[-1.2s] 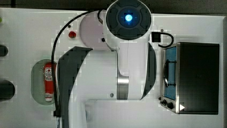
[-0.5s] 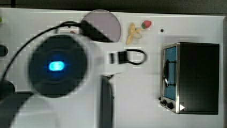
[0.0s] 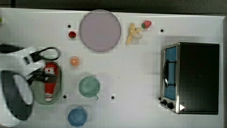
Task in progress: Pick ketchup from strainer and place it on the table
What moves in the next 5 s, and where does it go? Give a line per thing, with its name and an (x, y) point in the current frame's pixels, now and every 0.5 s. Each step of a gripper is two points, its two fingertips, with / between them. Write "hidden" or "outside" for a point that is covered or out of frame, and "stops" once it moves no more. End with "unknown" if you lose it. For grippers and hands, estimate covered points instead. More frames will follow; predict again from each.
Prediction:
red ketchup bottle: (50, 81) (50, 81) (50, 81) (51, 81) (51, 80) (50, 79) (39, 70) (71, 59) (102, 48) hidden hidden
gripper: (52, 77)/(30, 71) (32, 89)/(12, 88) (45, 86)/(28, 86) (59, 85)/(43, 84) (53, 84)/(42, 84) (52, 84)/(41, 83) (35, 79)/(22, 75) (43, 62)/(29, 57) (95, 46)/(83, 40) (134, 50)/(122, 43) (128, 58)/(118, 53)

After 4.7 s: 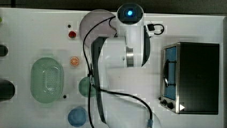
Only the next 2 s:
gripper: (134, 51)/(124, 45) (122, 64)/(112, 59) (120, 75)/(110, 70) (124, 68)/(111, 62) (134, 49)/(118, 40)

